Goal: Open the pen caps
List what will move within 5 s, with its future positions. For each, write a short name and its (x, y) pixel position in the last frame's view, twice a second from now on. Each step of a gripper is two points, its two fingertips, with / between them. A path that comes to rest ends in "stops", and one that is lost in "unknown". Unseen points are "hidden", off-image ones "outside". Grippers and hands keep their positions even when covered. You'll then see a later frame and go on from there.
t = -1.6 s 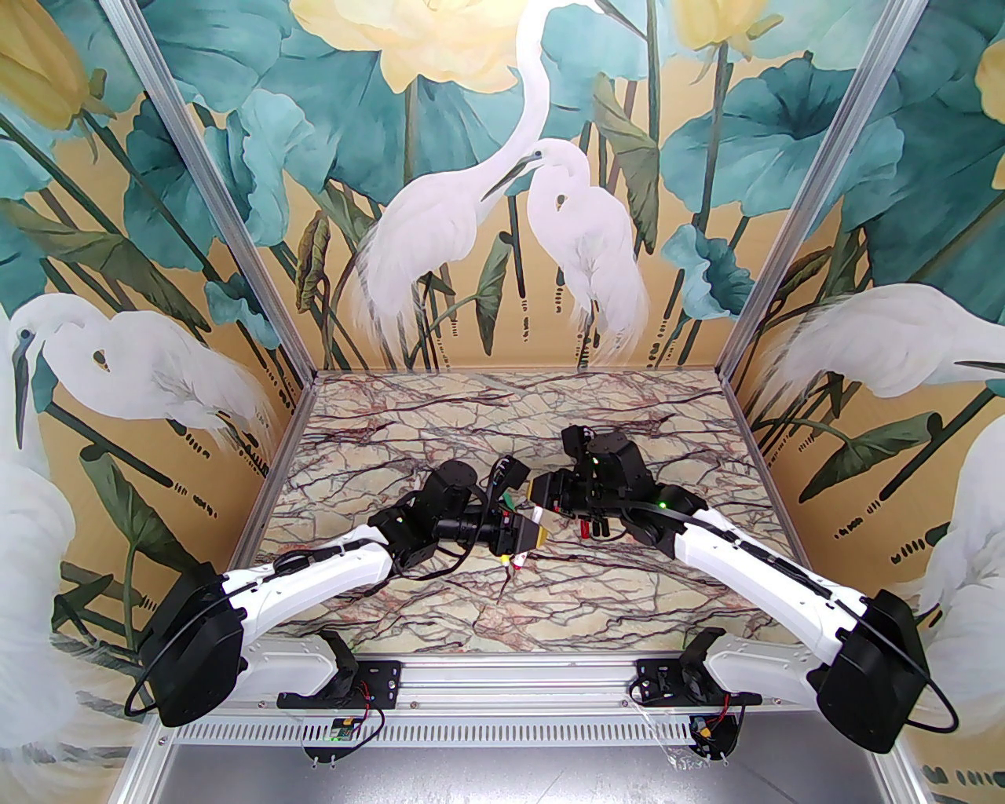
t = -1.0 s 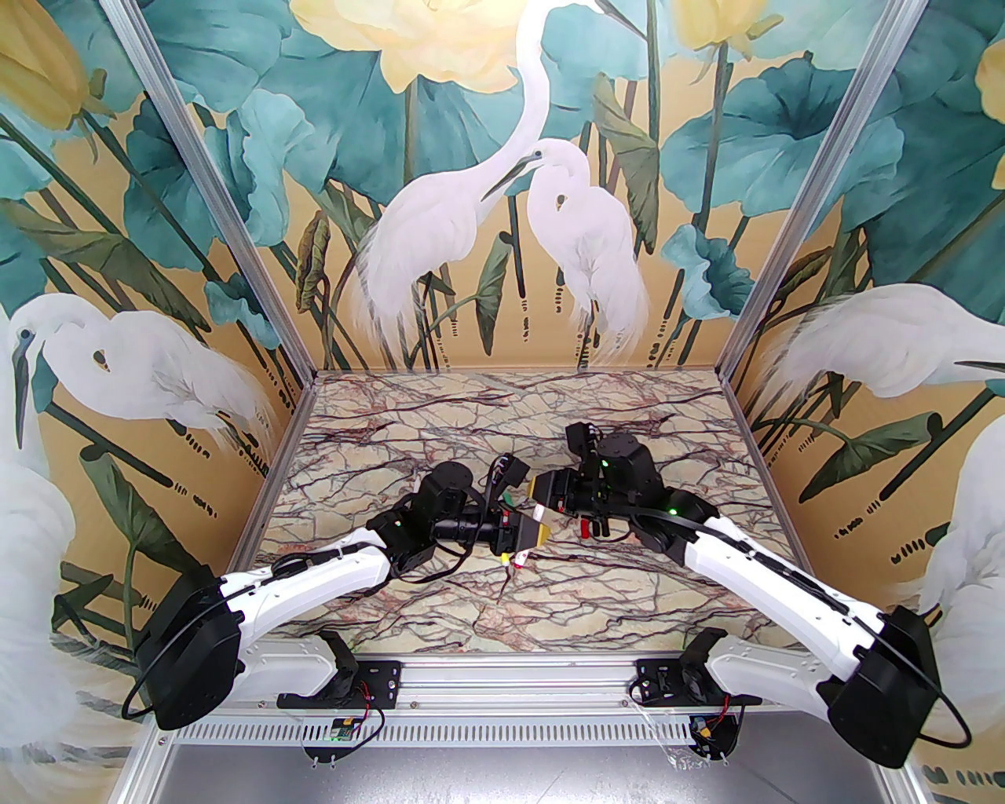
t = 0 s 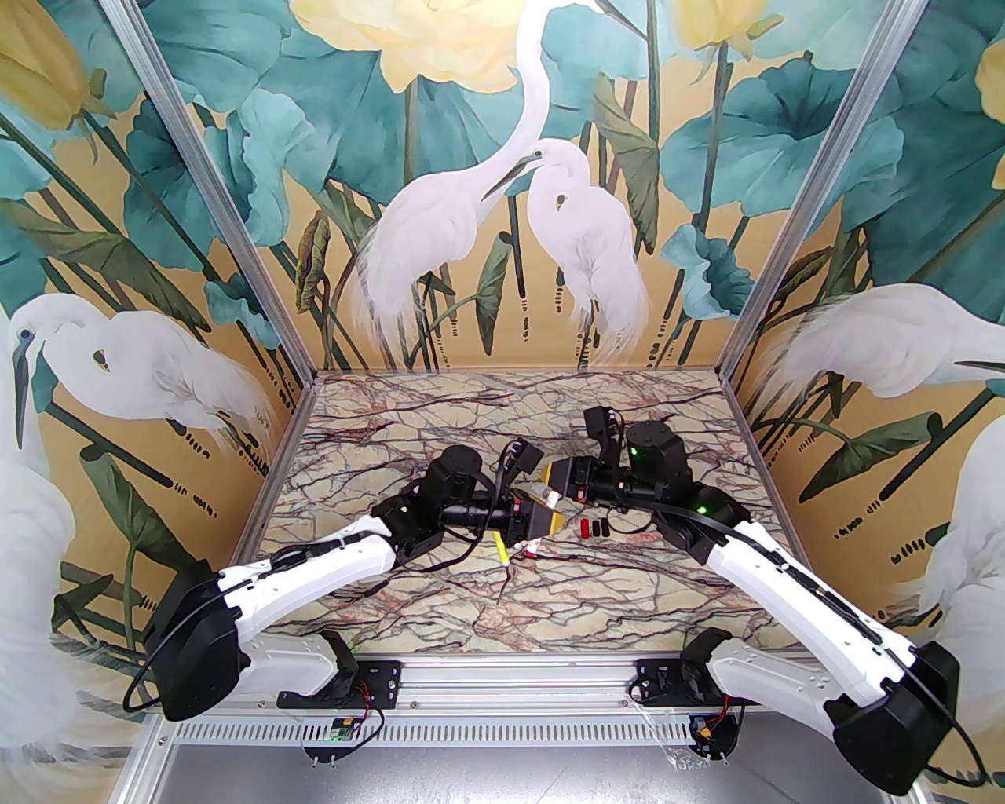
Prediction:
white marker with red end: (543, 520) (530, 520) (516, 521) (502, 521) (496, 521) (495, 521) (496, 523) (496, 523) (492, 520) (482, 514) (466, 505)
red pen cap: (562, 481) hidden hidden hidden hidden hidden (619, 526) stops
left gripper: (565, 520)/(562, 524) (551, 520)/(548, 524) (537, 520)/(534, 524) (523, 520)/(520, 524) (514, 520)/(511, 524) (512, 520)/(509, 524) (513, 521)/(510, 526) (513, 521)/(510, 526) (508, 518)/(504, 523) (493, 510)/(490, 516) (474, 501)/(467, 505)
right gripper: (542, 471)/(545, 476) (563, 481)/(567, 486) (585, 491)/(589, 497) (606, 501)/(611, 507) (612, 509)/(619, 512) (614, 517)/(623, 517) (612, 521)/(623, 521) (609, 521)/(623, 521) (606, 507)/(618, 514) (597, 499)/(604, 511) (590, 499)/(593, 514)

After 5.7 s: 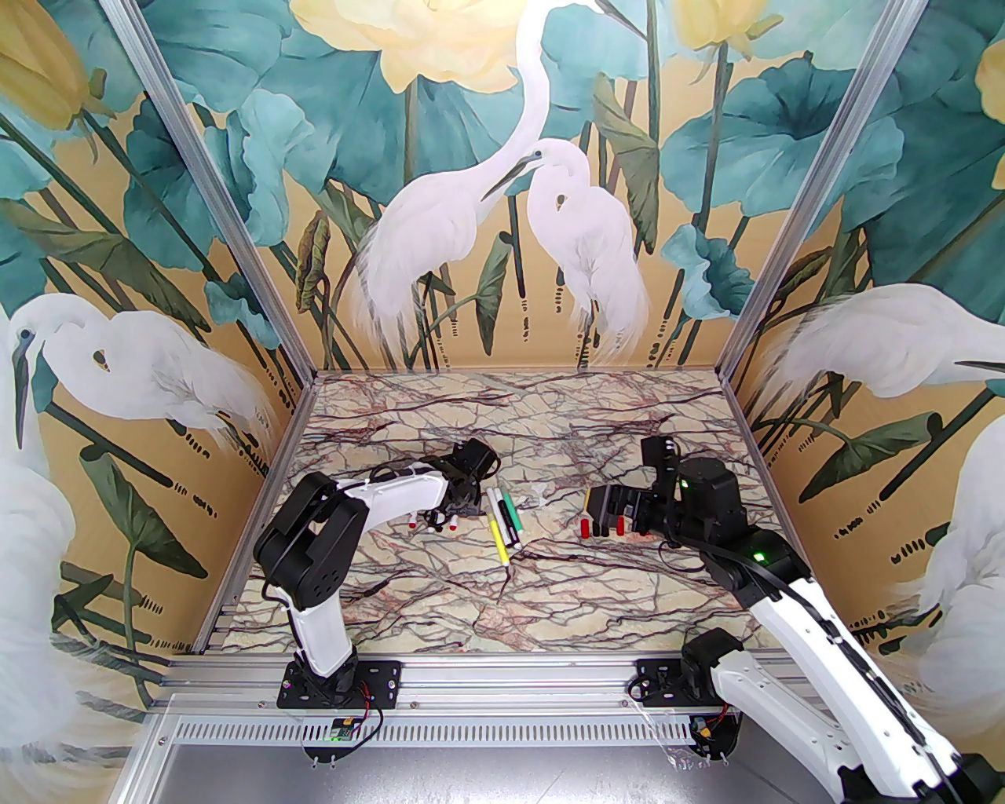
yellow highlighter: (498, 539) (498, 539) (498, 539) (498, 539) (498, 539) (498, 539) (496, 539) (487, 541) (478, 542) (472, 541) (495, 541)
left gripper: (458, 504)/(449, 504) (460, 506)/(445, 504) (461, 507)/(441, 504) (473, 513)/(451, 512) (486, 520)/(466, 522) (500, 528)/(481, 532) (501, 533)/(484, 537) (493, 534)/(481, 536) (485, 534)/(474, 534) (479, 533)/(470, 533) (502, 533)/(495, 535)
right gripper: (584, 495)/(587, 510) (586, 492)/(589, 508) (587, 490)/(590, 506) (586, 492)/(589, 508) (584, 495)/(588, 510) (583, 497)/(586, 513) (583, 499)/(586, 515) (583, 499)/(586, 515) (582, 499)/(585, 515) (579, 499)/(582, 515) (559, 499)/(563, 514)

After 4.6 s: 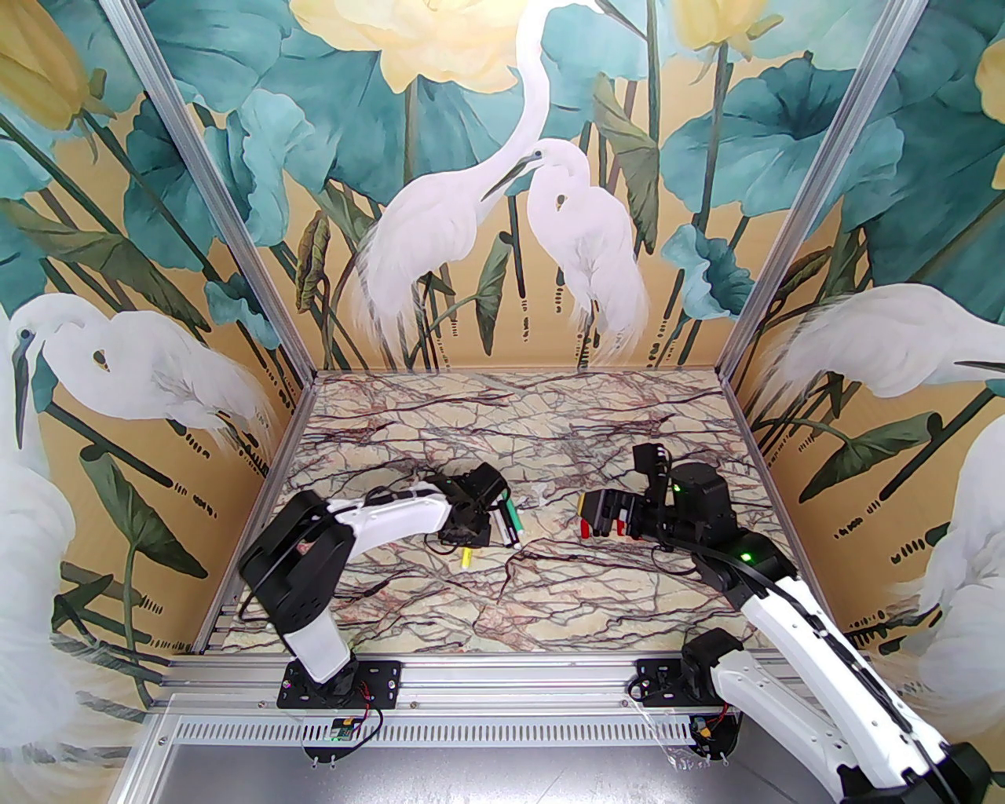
yellow highlighter: (470, 540) (501, 541) (528, 541) (535, 539) (535, 538) (533, 536) (531, 533) (535, 533) (553, 540) (550, 537) (523, 521)
left gripper: (477, 532)/(468, 532) (509, 533)/(502, 536) (536, 533)/(531, 538) (543, 529)/(539, 534) (544, 530)/(539, 534) (545, 531)/(542, 536) (547, 533)/(544, 538) (554, 535)/(551, 540) (570, 546)/(567, 551) (566, 545)/(563, 549) (541, 526)/(537, 531)
right gripper: (578, 499)/(581, 515) (554, 498)/(558, 514) (535, 497)/(540, 513) (534, 495)/(539, 510) (534, 496)/(538, 506) (532, 493)/(536, 501) (531, 491)/(535, 497) (535, 490)/(539, 495) (564, 475)/(567, 480) (592, 477)/(595, 482) (599, 503)/(603, 509)

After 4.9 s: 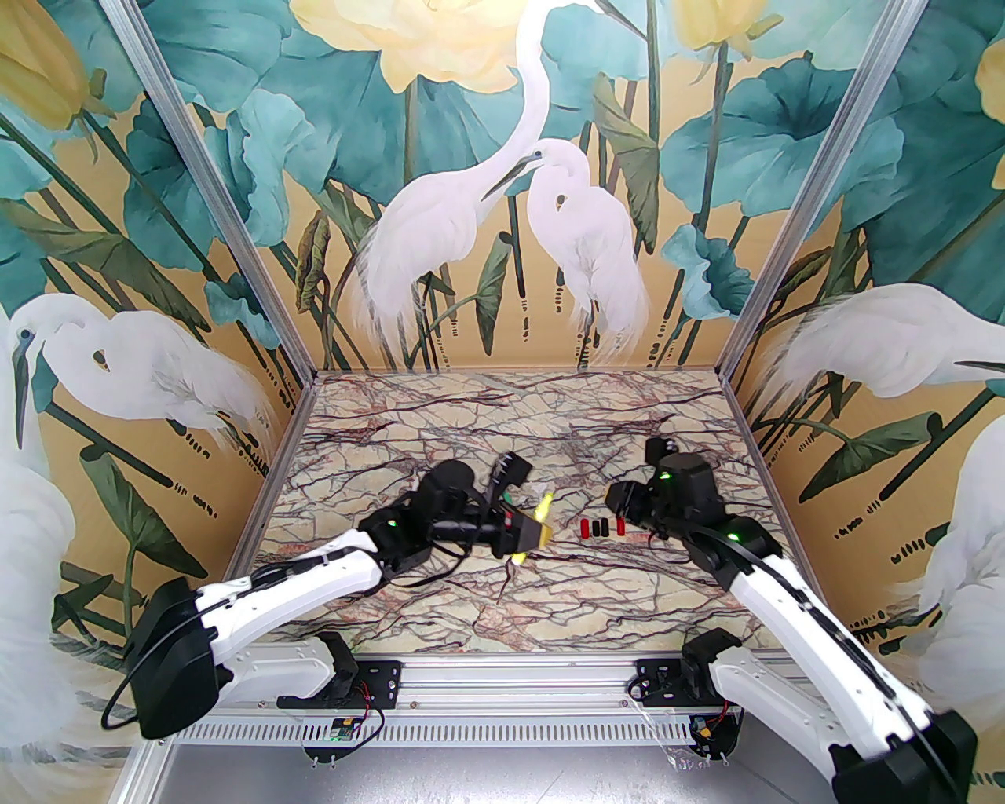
yellow highlighter: (534, 528) (488, 502) (482, 508) (484, 509) (485, 511) (487, 512) (476, 514) (469, 513) (465, 511) stops
left gripper: (551, 534)/(548, 539) (507, 504)/(504, 508) (500, 509)/(497, 514) (501, 510)/(498, 515) (502, 512)/(499, 516) (502, 512)/(499, 517) (488, 514)/(483, 519) (477, 513)/(470, 517) (472, 511)/(463, 512) (468, 509)/(456, 508) (471, 508)/(455, 507)
right gripper: (606, 493)/(609, 499) (576, 537)/(583, 541) (577, 549)/(585, 551) (580, 554)/(590, 554) (581, 553)/(590, 553) (578, 553)/(594, 553) (565, 529)/(576, 538) (557, 517)/(563, 531) (553, 517)/(557, 531) stops

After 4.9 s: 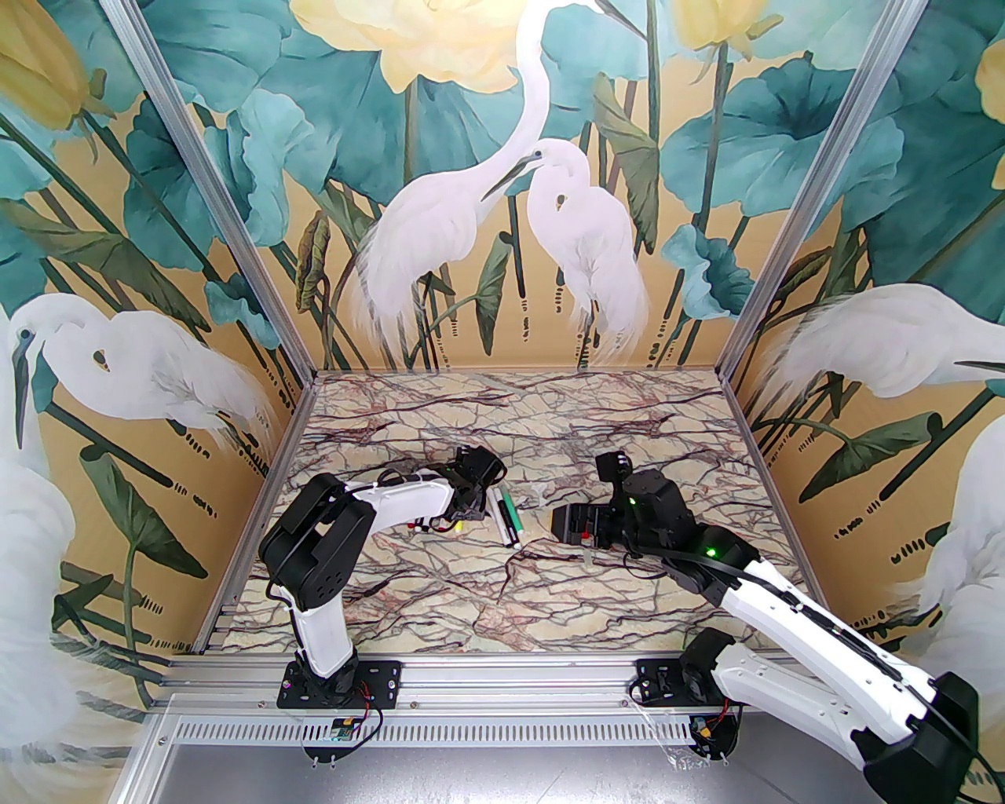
left gripper: (470, 509)/(454, 507) (477, 505)/(461, 508) (485, 502)/(470, 510) (498, 512)/(484, 518) (501, 514)/(487, 518) (501, 514)/(487, 518) (501, 513)/(488, 517) (497, 515)/(486, 517) (490, 518)/(481, 518) stops

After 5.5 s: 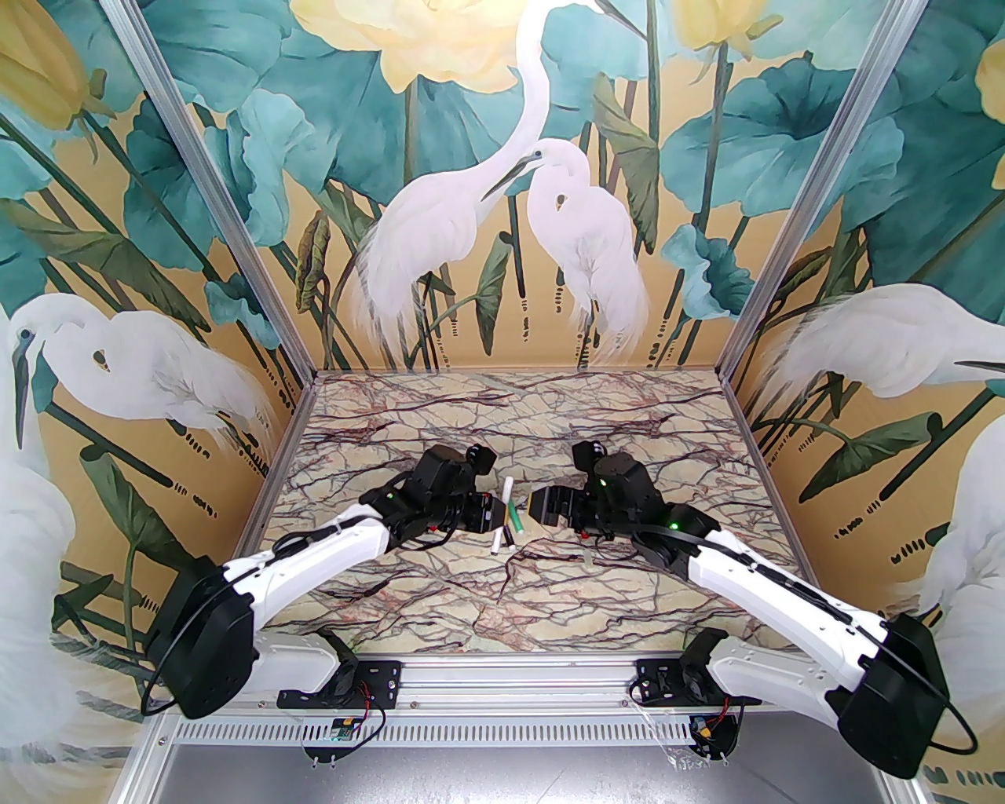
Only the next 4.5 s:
white pen with black band: (502, 515) (517, 524) (531, 532) stops
left gripper: (512, 510)/(509, 515) (526, 520)/(522, 525) (539, 530)/(534, 535) (542, 532)/(537, 537) (542, 532)/(537, 537) (542, 532)/(537, 537) (542, 532)/(539, 537) (548, 524)/(545, 529) stops
right gripper: (528, 499)/(531, 514) (528, 494)/(532, 509) (529, 489)/(534, 504) (529, 488)/(533, 502) (528, 488)/(533, 501) (528, 489)/(532, 500) (528, 490)/(531, 496) stops

